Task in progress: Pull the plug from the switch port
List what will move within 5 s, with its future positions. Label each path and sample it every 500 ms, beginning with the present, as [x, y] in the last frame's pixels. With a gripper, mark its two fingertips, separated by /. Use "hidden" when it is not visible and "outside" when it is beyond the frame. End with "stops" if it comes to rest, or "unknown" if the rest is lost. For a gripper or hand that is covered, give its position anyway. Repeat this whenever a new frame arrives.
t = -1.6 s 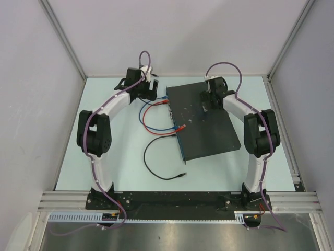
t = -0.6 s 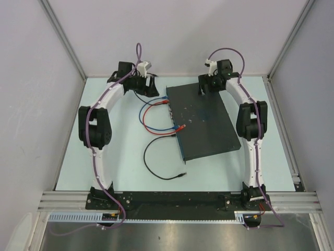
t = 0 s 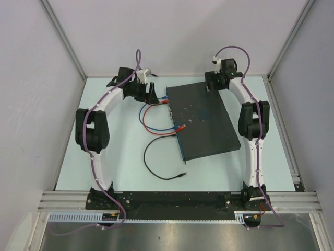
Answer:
dark network switch: [202, 121] [201, 122] [199, 122] [196, 124] stops
blue network cable: [158, 113] [157, 117] [155, 120] [153, 127] stops
red network cable: [163, 117] [162, 120] [161, 123] [159, 131] stops
black network cable: [150, 89] [146, 93] [143, 96] [136, 106] stops
black network cable: [165, 157] [166, 160] [167, 163] [173, 168] stops
robot's left gripper: [149, 100]/[158, 102] [147, 100]/[157, 102] [147, 101]/[157, 104] [145, 101]/[153, 103] [145, 103]/[151, 103] [149, 109]/[153, 107] [151, 110]/[154, 109] [153, 110]/[155, 109] stops
robot's right gripper: [206, 89]/[220, 87] [212, 90]/[216, 89] [207, 91]/[211, 90] [193, 95]/[203, 91] [190, 106]/[190, 106] [190, 112]/[190, 112] stops

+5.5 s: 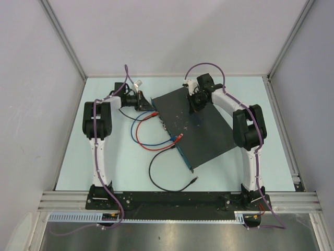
robot's left gripper: [155, 109]/[155, 109] [155, 109]/[155, 109] [155, 109]/[155, 109] [155, 109]/[155, 109] [154, 109]/[154, 109] [152, 113]/[152, 113] [150, 105]/[150, 105] [148, 106]/[150, 106] [153, 110]/[156, 110] [150, 115]/[153, 116] [127, 125]/[131, 126]

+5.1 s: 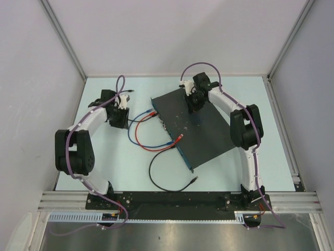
blue network cable: [150, 128] [150, 128] [142, 130] [133, 131] [125, 130] [121, 129] [118, 130] stops
red network cable: [159, 132] [159, 132] [156, 131] [152, 131] [146, 132] [143, 132] [141, 133] [140, 133] [140, 133] [138, 134] [127, 138]
robot's left gripper: [124, 127]/[128, 128] [128, 127]/[131, 128] [124, 131]/[124, 131] [112, 126]/[112, 126] [102, 127]/[102, 127] [99, 127]/[99, 127] [90, 125]/[100, 129] [119, 122]/[128, 124] [124, 127]/[129, 128] [123, 130]/[123, 130] [108, 131]/[108, 131]

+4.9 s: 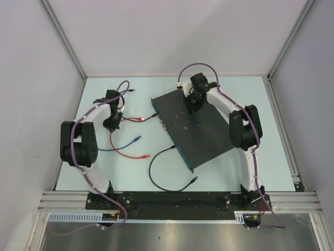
red network cable: [130, 138] [120, 139] stops
robot's left gripper: [112, 131]/[112, 131] [95, 131]/[104, 133] [125, 101]/[135, 107] [148, 109]/[153, 111] [151, 109]/[155, 110] [154, 113]/[157, 113] [155, 114]/[158, 114] [154, 113]/[156, 112] [157, 113]/[158, 113] stops

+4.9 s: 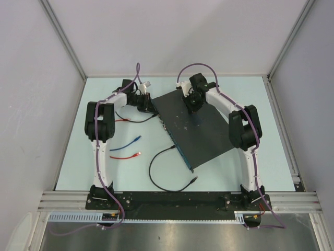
black network cable: [135, 106] [135, 107] [134, 107] [134, 108] [131, 115] [121, 119] [111, 135] [109, 145] stops
robot's left gripper: [156, 113]/[157, 113] [157, 113]/[157, 113] [156, 115]/[158, 115] [157, 115]/[158, 115] [157, 121]/[158, 121] [150, 118]/[150, 118] [135, 128]/[136, 128] [140, 124]/[145, 126] [157, 130]/[161, 133] [160, 123]/[164, 125] [158, 102]/[159, 102]

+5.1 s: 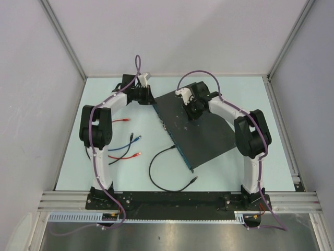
black network cable: [173, 168] [173, 168] [171, 165] [168, 162] stops
robot's left gripper: [156, 103]/[156, 103] [153, 107]/[153, 107] [159, 102]/[159, 102] [151, 99]/[156, 99] [155, 114]/[159, 115] [161, 132]/[164, 132] [163, 137]/[166, 137] [166, 138]/[168, 139] [168, 140]/[170, 140] [165, 132]/[168, 132] [169, 132]/[171, 132]

